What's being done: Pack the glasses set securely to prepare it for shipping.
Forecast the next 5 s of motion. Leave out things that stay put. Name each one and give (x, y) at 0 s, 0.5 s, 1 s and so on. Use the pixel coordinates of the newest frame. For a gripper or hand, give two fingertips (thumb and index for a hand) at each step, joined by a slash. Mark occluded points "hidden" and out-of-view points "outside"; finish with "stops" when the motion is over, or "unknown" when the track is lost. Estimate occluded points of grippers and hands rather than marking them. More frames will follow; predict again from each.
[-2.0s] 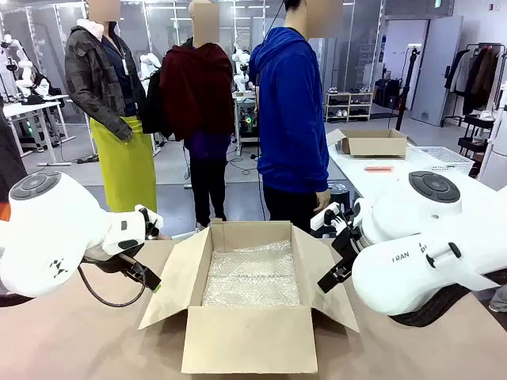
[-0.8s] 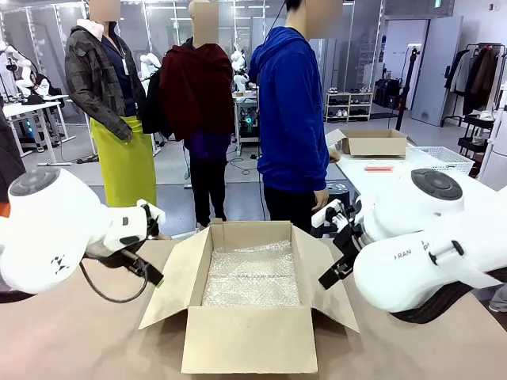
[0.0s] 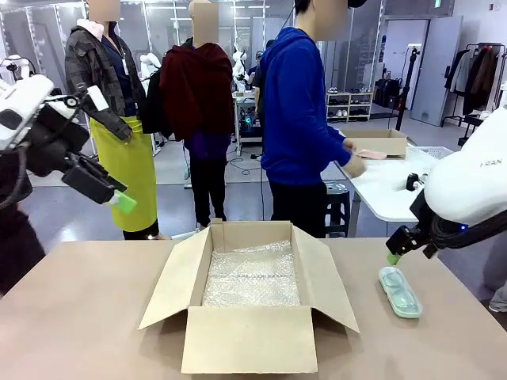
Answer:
green glasses case: (399, 292) (399, 292) (399, 292) (399, 292) (400, 292) (402, 293) (399, 278) (388, 242) (338, 221) (278, 219) (259, 239)
pink glasses case: (369, 154) hidden hidden (351, 129) (352, 133) (354, 141) (356, 143) (358, 139) hidden hidden hidden
hand on the left: (364, 164)/(363, 173) (448, 150)/(452, 155) (448, 150)/(444, 157) (384, 132)/(384, 138) (359, 127)/(360, 136) (360, 131)/(359, 146) (359, 130)/(359, 148) (356, 122)/(361, 141) outside (349, 144)/(347, 154) outside
hand on the right: (350, 150)/(356, 149) outside outside (337, 128)/(345, 132) (338, 128)/(347, 133) (341, 129)/(349, 133) (345, 128)/(354, 133) (353, 126)/(365, 130) outside (353, 145)/(361, 148) outside
robot's right gripper: (425, 257)/(392, 262) (425, 259)/(391, 262) (421, 276)/(388, 277) (419, 292)/(385, 290) (418, 294)/(385, 292) (408, 295)/(388, 293) (408, 286)/(385, 285) (403, 241)/(382, 248) (329, 220)/(325, 234) (273, 218)/(276, 231) (256, 237)/(258, 248)

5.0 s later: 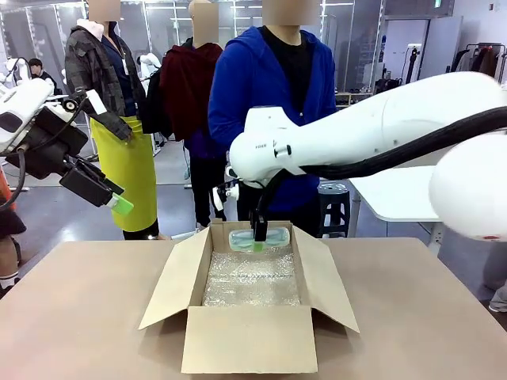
green glasses case: (259, 239) (256, 251) (256, 258) stops
hand on the left: outside outside outside outside outside outside outside (340, 163)/(338, 175) (336, 163)/(335, 175) (332, 164)/(331, 176) (329, 165)/(328, 177)
robot's right gripper: (256, 237)/(258, 248) (252, 250)/(253, 262) (255, 248)/(254, 264) (254, 245)/(253, 261) (256, 246)/(254, 263) (256, 246)/(254, 263) (257, 241)/(256, 257) (287, 208)/(280, 222) (339, 213)/(321, 226) (387, 231)/(359, 240) (408, 229)/(377, 237)

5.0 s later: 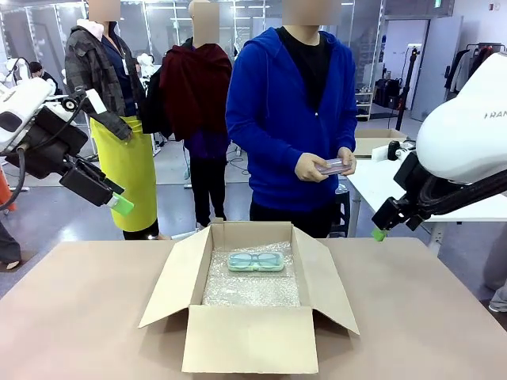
pink glasses case: (333, 166) (336, 166) (338, 167) (339, 167) (339, 167) (339, 167) (339, 167) (339, 167) (339, 167) (341, 166) (345, 166)
hand on the left: (329, 165)/(328, 177) (333, 165)/(332, 177) (335, 166)/(334, 177) (336, 167)/(335, 178) (336, 167)/(335, 178) (336, 167)/(335, 178) (336, 167)/(335, 178) (336, 167)/(335, 178) (336, 167)/(335, 178) (339, 167)/(337, 178) (342, 165)/(341, 177)
hand on the right: (345, 162)/(342, 174) (349, 163)/(346, 174) (351, 163)/(348, 174) (352, 164)/(348, 175) (352, 164)/(349, 175) (352, 164)/(349, 175) (352, 164)/(349, 175) (352, 164)/(349, 175) (352, 164)/(349, 175) (354, 163)/(351, 174) (357, 162)/(353, 174)

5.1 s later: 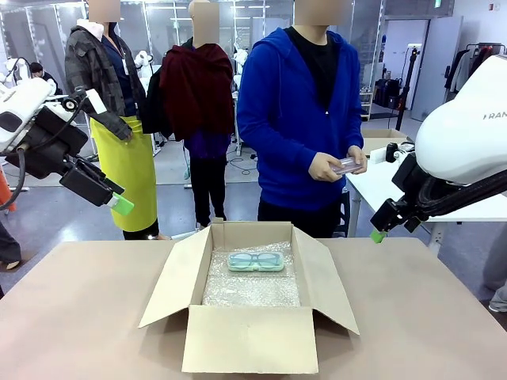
pink glasses case: (345, 165) (352, 164) (359, 165) (365, 190) (370, 230) (387, 269) (394, 284) stops
hand on the left: (342, 165)/(341, 177) (349, 163)/(348, 174) (360, 160)/(355, 177) (366, 179)/(358, 199) (369, 212)/(360, 235) (383, 249)/(376, 275) (378, 244)/(376, 263) (368, 217)/(367, 228) (367, 194)/(361, 202) (374, 180)/(366, 188) (387, 172)/(379, 180)
hand on the right: (358, 162)/(354, 173) (364, 161)/(360, 172) (367, 158)/(368, 170) (365, 161)/(366, 173) (361, 168)/(357, 179) (354, 173)/(349, 184) (351, 176)/(346, 187) outside outside outside outside
robot's right gripper: (406, 231)/(375, 239) (407, 231)/(375, 239) (407, 231)/(375, 239) (407, 231)/(375, 239) (407, 231)/(375, 239) (407, 231)/(375, 239) (407, 231)/(375, 239) (414, 237)/(382, 243) (425, 257)/(390, 260) (420, 275)/(386, 275) (415, 279)/(382, 277)

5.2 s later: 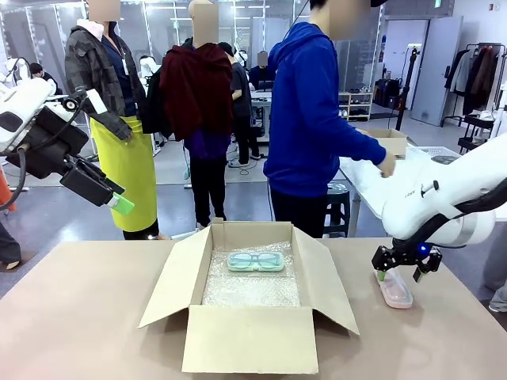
pink glasses case: (393, 284) (396, 285) (401, 281) (394, 263) (333, 251) (282, 246) (263, 266) (259, 281) (260, 292) stops
hand on the left: (392, 169)/(384, 177) (405, 180)/(399, 187) (410, 189)/(407, 196) (392, 189)/(389, 196) (393, 183)/(387, 192) (392, 179)/(384, 189) (385, 185)/(377, 194) (389, 149)/(387, 155) (396, 108)/(399, 113) (394, 93)/(397, 97) (392, 78)/(395, 82)
robot's right gripper: (414, 280)/(381, 278) (410, 286)/(381, 283) (404, 287)/(386, 286) (415, 259)/(392, 259) (385, 227)/(375, 238) (275, 246)/(277, 261) (262, 265)/(263, 279) (260, 279)/(256, 296) (262, 275)/(257, 295) stops

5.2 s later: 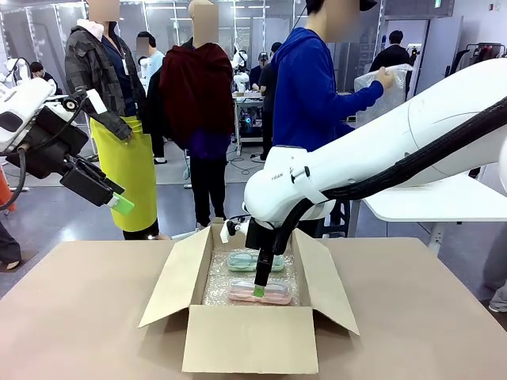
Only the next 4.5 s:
hand on the left: (391, 72)/(394, 76) (404, 93)/(408, 98) outside (381, 156)/(383, 161) (377, 157)/(379, 161) (380, 151)/(379, 158) (379, 157)/(374, 165) (376, 165)/(368, 175) (375, 169)/(366, 179) (375, 169)/(368, 180)
robot's left gripper: (130, 209)/(122, 193) (132, 209)/(122, 195) (158, 203)/(139, 208) (169, 198)/(155, 221) (163, 211)/(157, 238) (164, 212)/(157, 239) (153, 229)/(147, 255) (156, 244)/(151, 271) (162, 253)/(157, 279) (171, 268)/(170, 274)
robot's right gripper: (263, 275)/(257, 294) (267, 263)/(261, 281) (329, 217)/(309, 231) (394, 231)/(368, 239) (430, 217)/(401, 220) (425, 219)/(396, 222) stops

